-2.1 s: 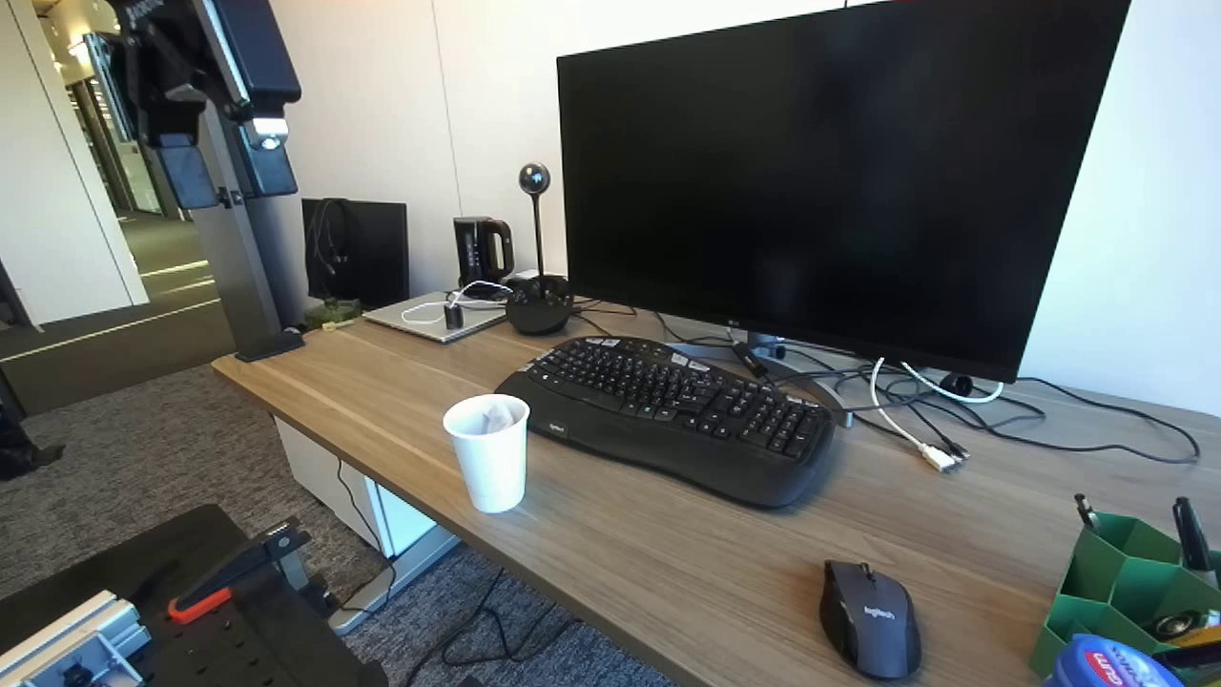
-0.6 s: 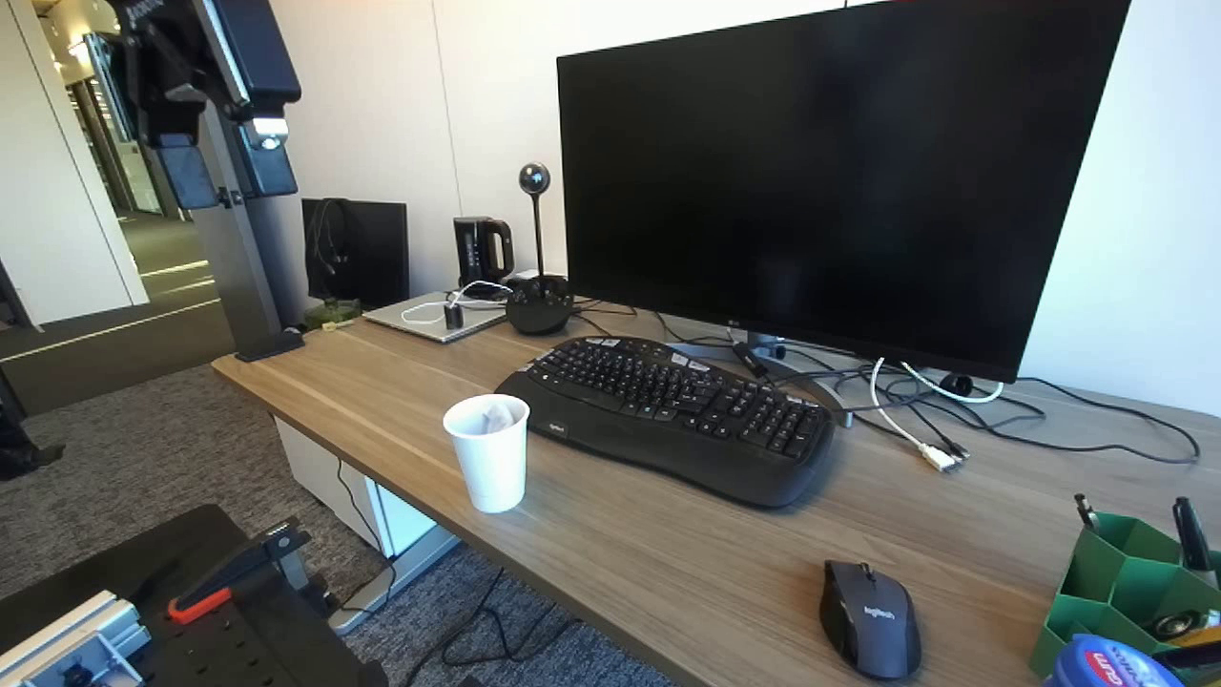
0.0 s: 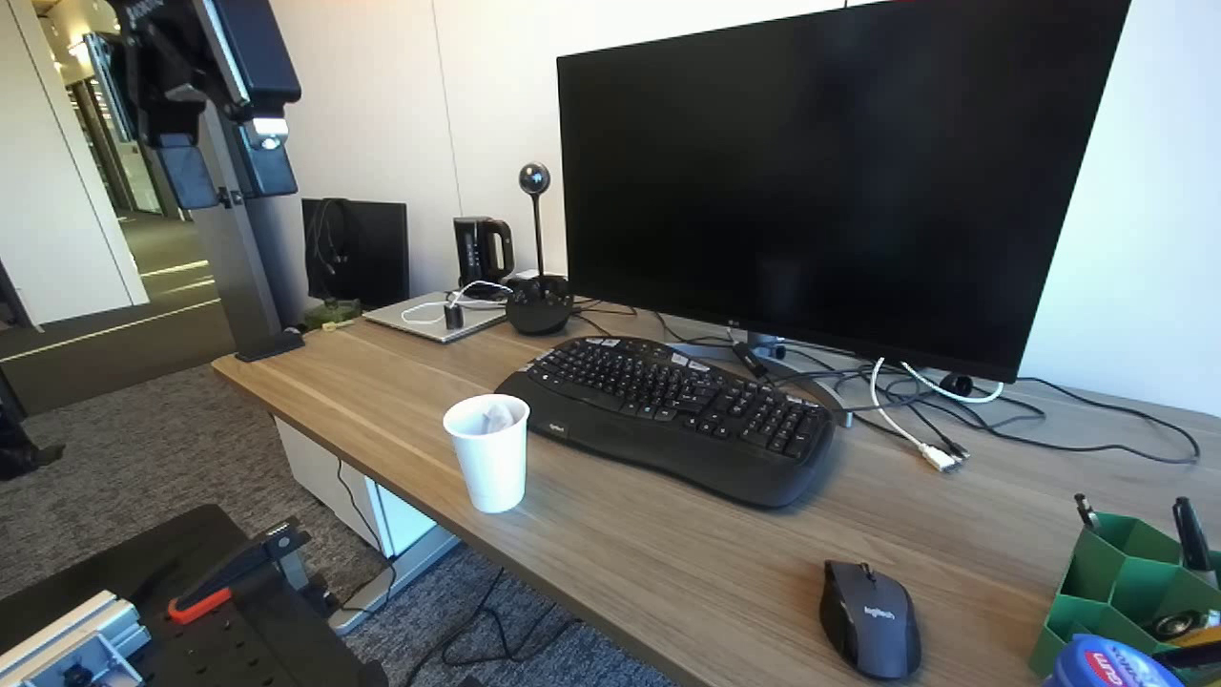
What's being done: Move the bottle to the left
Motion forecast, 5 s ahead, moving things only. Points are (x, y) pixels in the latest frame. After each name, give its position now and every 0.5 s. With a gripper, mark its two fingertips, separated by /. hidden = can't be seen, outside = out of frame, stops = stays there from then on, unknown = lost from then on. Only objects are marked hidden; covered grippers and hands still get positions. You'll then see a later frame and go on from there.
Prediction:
gripper: (277, 192)/(205, 206) (277, 192)/(205, 206) (277, 192)/(205, 206) (301, 196)/(226, 214) (381, 204)/(307, 214) (484, 200)/(407, 217) (529, 187)/(455, 203) stops

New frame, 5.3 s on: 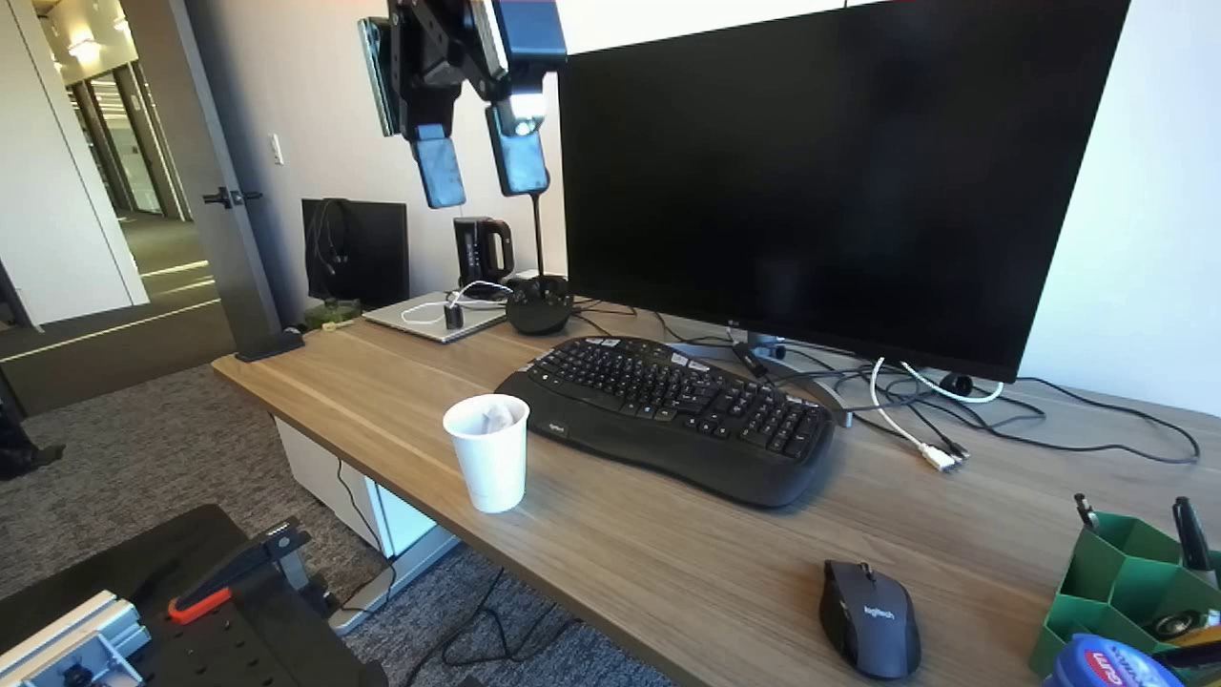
blue gum bottle: (1110, 670) (1110, 670) (1110, 670) (995, 634) (804, 574) (649, 526) stops
dark grey computer mouse: (870, 618) (870, 618) (870, 618) (864, 610) (855, 595) (847, 584) stops
gripper: (527, 191)/(453, 206) (527, 191)/(453, 206) (527, 191)/(453, 206) (527, 191)/(453, 206) (527, 191)/(453, 206) (527, 191)/(453, 206) (527, 191)/(453, 206) (527, 191)/(453, 206) (527, 191)/(453, 206) (536, 216)/(466, 227) (589, 328)/(519, 319)

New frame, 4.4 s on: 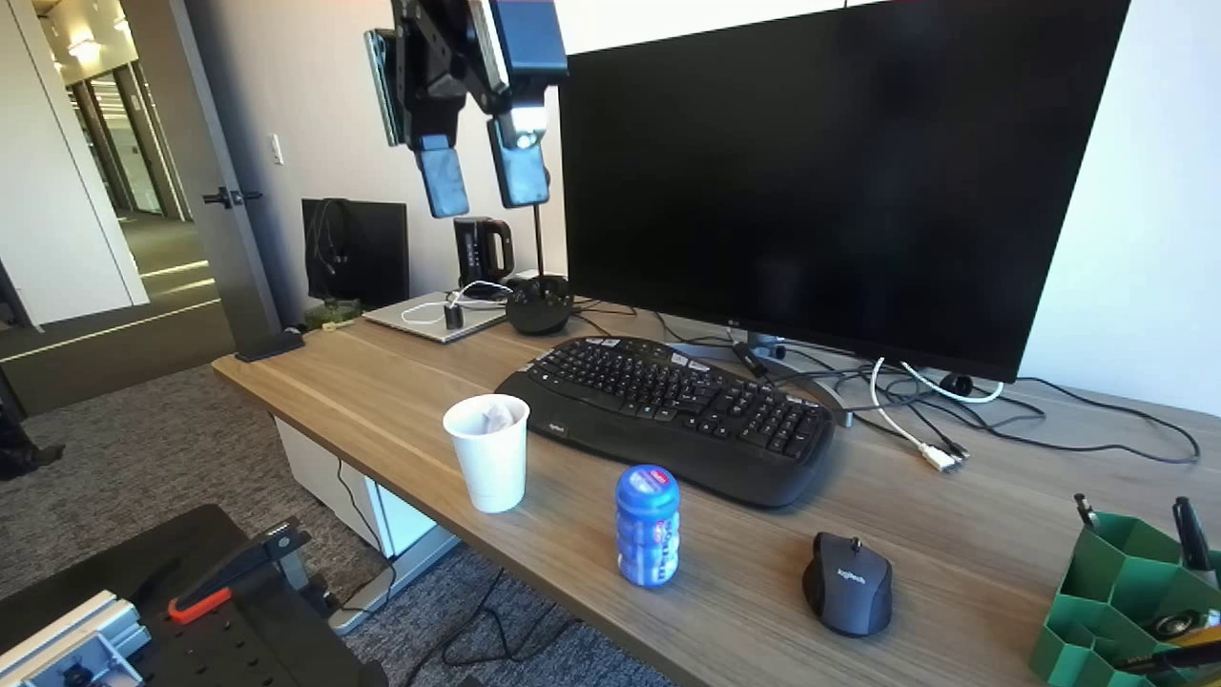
gripper: (528, 202)/(456, 215) (580, 312)/(512, 306) (610, 343)/(529, 327) (655, 386)/(565, 363) (687, 419)/(604, 390) (684, 421)/(604, 395) (676, 436)/(599, 410) (684, 452)/(607, 425) (712, 489)/(632, 458) (707, 510)/(627, 476) (708, 510)/(627, 477)

